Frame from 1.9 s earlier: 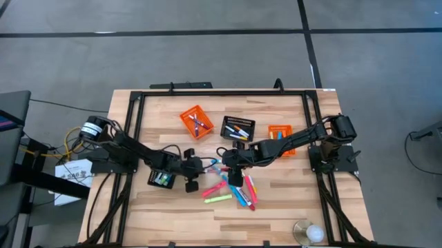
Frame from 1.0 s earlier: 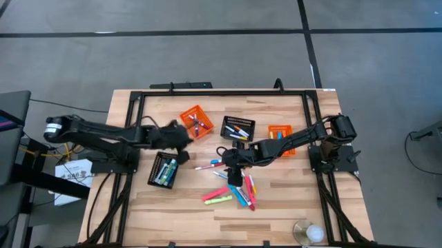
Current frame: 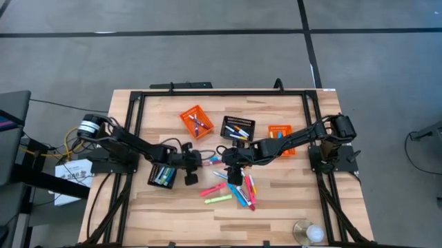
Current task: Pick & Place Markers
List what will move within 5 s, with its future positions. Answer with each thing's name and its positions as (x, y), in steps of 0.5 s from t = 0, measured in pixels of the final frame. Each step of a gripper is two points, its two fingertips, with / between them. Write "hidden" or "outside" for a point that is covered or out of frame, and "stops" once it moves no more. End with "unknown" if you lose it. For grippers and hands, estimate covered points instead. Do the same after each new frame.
slim pink and white marker: (211, 163) (201, 140) (194, 121) (195, 122) stops
short white marker with blue cap: (218, 159) (216, 154) (215, 150) (215, 150) (215, 150) (215, 150) (215, 152) hidden hidden hidden (242, 129)
robot's left gripper: (202, 164)/(202, 165) (188, 126)/(188, 127) (186, 124)/(186, 125) (185, 115)/(185, 119) (201, 132)/(202, 136) (204, 136)/(205, 140) (204, 136)/(205, 140) (204, 136)/(205, 140) (204, 136)/(205, 140) (204, 136)/(205, 140) (206, 131)/(207, 135)
robot's right gripper: (225, 170)/(226, 162) (225, 170)/(226, 162) (224, 170)/(226, 162) (224, 170)/(225, 162) (218, 166)/(219, 158) (215, 154)/(218, 147) (216, 149)/(217, 148) (236, 128)/(237, 126) (237, 133)/(240, 127) (236, 153)/(239, 146) (240, 151)/(243, 147)

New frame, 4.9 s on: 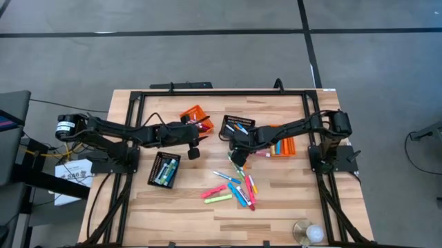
thick pink dry-erase marker: (257, 152) (258, 152) (258, 152) (259, 152) (259, 152) (259, 152) hidden (259, 151) (249, 149) (233, 146) (222, 145)
robot's left gripper: (206, 132)/(208, 136) (206, 128)/(208, 133) (206, 128)/(208, 132) (207, 128)/(208, 132) (207, 128)/(208, 132) (206, 128)/(208, 132) (206, 128)/(208, 133) (207, 128)/(208, 133) (207, 128)/(208, 132) (207, 137)/(208, 142) (211, 148)/(210, 156)
robot's right gripper: (240, 151)/(244, 147) (239, 151)/(243, 146) (242, 148)/(244, 145) (230, 148)/(230, 147) (236, 128)/(238, 126) (242, 140)/(246, 134) (255, 155)/(258, 150) (255, 151)/(258, 146) (255, 149)/(256, 147) (231, 145)/(232, 143) (215, 147)/(216, 144)

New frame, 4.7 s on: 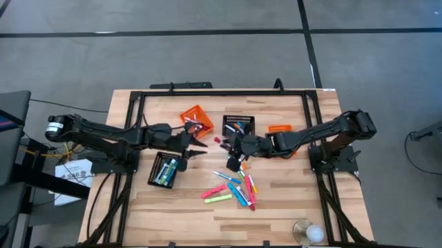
thick pink dry-erase marker: (227, 145) (220, 146) (213, 147) (207, 149) (202, 152) (177, 161) (165, 168) (167, 171) stops
robot's left gripper: (207, 146)/(207, 151) (216, 148)/(215, 157) (218, 145)/(218, 153) (218, 147)/(218, 152) (215, 151)/(215, 155) (171, 166)/(171, 169) (160, 169)/(162, 173) (188, 166)/(187, 172) (196, 155)/(195, 161) (197, 148)/(197, 154) (197, 142)/(198, 148)
robot's right gripper: (221, 146)/(222, 143) (212, 147)/(213, 143) (207, 147)/(208, 144) (204, 150)/(204, 146) (206, 153)/(208, 146) (209, 153)/(212, 144) (209, 154)/(211, 145) (210, 162)/(211, 153) (226, 155)/(229, 149) (235, 155)/(238, 151) (241, 156)/(244, 151)

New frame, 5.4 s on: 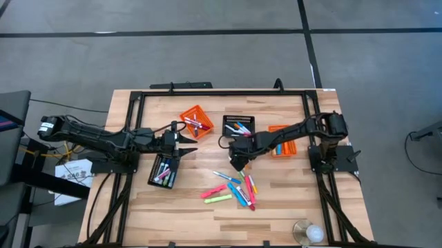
short white marker with orange cap: (244, 162) (254, 159) (254, 158) (254, 158) (254, 158) (254, 158) hidden hidden hidden hidden (235, 126)
short white marker with magenta cap: hidden (249, 158) hidden hidden hidden (242, 122) (242, 122) (242, 122) (242, 122) hidden (242, 122)
robot's left gripper: (197, 142)/(198, 148) (197, 142)/(198, 148) (197, 142)/(198, 148) (198, 143)/(198, 148) (198, 143)/(198, 148) (195, 147)/(195, 152) (197, 140)/(197, 143) (197, 139)/(198, 143) (198, 139)/(199, 142) (198, 139)/(199, 142) (202, 164)/(201, 167)
robot's right gripper: (242, 157)/(246, 154) (243, 154)/(245, 153) (230, 152)/(231, 151) (232, 125)/(233, 123) (232, 138)/(235, 133) (253, 160)/(257, 155) (253, 158)/(257, 155) (244, 155)/(245, 154) (234, 128)/(235, 126) (237, 132)/(240, 128) (229, 155)/(233, 146)

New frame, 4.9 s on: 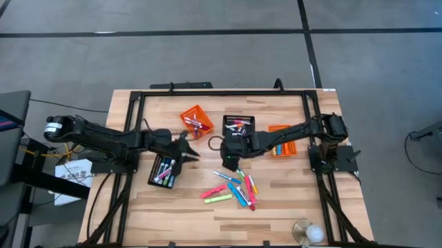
slim blue and white marker: (227, 177) (227, 177) (227, 177) (226, 174) (212, 153) (198, 132) (193, 122) stops
robot's left gripper: (200, 156)/(199, 160) (215, 166)/(213, 173) (219, 170)/(217, 176) (218, 174)/(217, 174) (200, 148)/(200, 149) (185, 127)/(185, 128) (185, 124)/(184, 126) (191, 116)/(192, 121) stops
robot's right gripper: (229, 151)/(234, 143) (235, 162)/(238, 154) (236, 162)/(239, 153) (236, 161)/(239, 153) (236, 161)/(240, 153) (235, 161)/(239, 154) (235, 160)/(238, 153) (234, 159)/(238, 151) (240, 152)/(244, 147) (242, 154)/(245, 149) (242, 155)/(243, 152)

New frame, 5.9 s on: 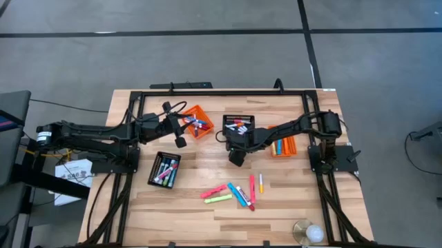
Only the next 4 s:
slim light green marker: hidden hidden (238, 155) (239, 156) (230, 154) (213, 137) (196, 121) stops
robot's left gripper: (192, 116)/(194, 120) (192, 116)/(194, 120) (193, 117)/(195, 122) (193, 117)/(195, 122) (198, 129)/(198, 135) (183, 108)/(185, 113) (182, 108)/(185, 113) (185, 110)/(187, 115) (201, 136)/(200, 142)
robot's right gripper: (239, 150)/(242, 145) (235, 152)/(235, 151) (230, 155)/(231, 153) (230, 154)/(231, 153) (222, 152)/(222, 151) (197, 118)/(197, 117) (195, 117)/(197, 114) (211, 129)/(214, 122) (228, 163)/(231, 158)

